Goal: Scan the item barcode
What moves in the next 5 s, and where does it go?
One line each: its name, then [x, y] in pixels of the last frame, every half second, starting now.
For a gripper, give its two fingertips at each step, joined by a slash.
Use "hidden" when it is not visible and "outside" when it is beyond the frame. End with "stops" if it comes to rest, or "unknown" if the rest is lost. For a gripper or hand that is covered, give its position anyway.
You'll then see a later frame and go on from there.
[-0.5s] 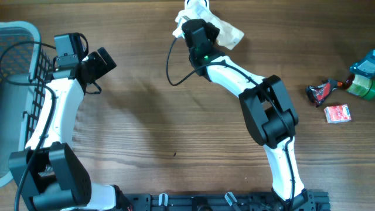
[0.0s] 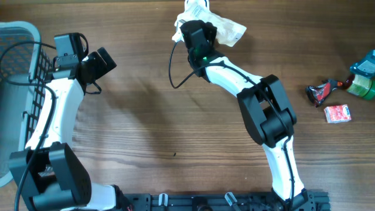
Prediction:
white plastic pouch: [209, 27] [252, 46] [294, 65] [320, 77] stops
black and red wrapper: [322, 92] [331, 97] [341, 103] [347, 107] stops
small pink packet: [337, 114] [349, 119] [361, 125] [368, 128] [368, 128] hidden [368, 128] stops
robot's left gripper: [86, 75]/[109, 60] [86, 76]/[109, 60] [86, 75]/[109, 60] [82, 62]/[106, 46] [8, 23]/[57, 13] outside/[51, 123] [5, 167]/[74, 160] [4, 167]/[73, 160] [44, 163]/[111, 174] [44, 164]/[112, 175] [47, 161]/[113, 171]
robot's right gripper: [209, 25]/[210, 24] [286, 26]/[288, 24] [337, 64]/[344, 66] outside outside outside outside outside outside [332, 191]/outside [303, 104]/[336, 100]

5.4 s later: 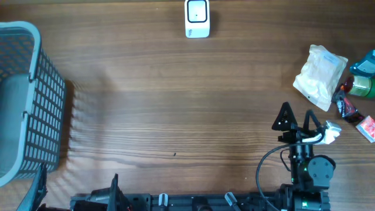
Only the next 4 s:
robot's left gripper: [47, 160]/[113, 171] [63, 144]/[117, 153] [107, 103]/[141, 115] [106, 109]/[139, 116] [106, 109]/[138, 116] [106, 109]/[138, 116] [106, 109]/[138, 116] [137, 112]/[165, 128] [114, 109]/[145, 118]
robot's right gripper: [286, 103]/[308, 111] [282, 105]/[303, 114] [281, 105]/[302, 115] [281, 105]/[302, 115] [283, 103]/[305, 110] [276, 106]/[308, 107] stops

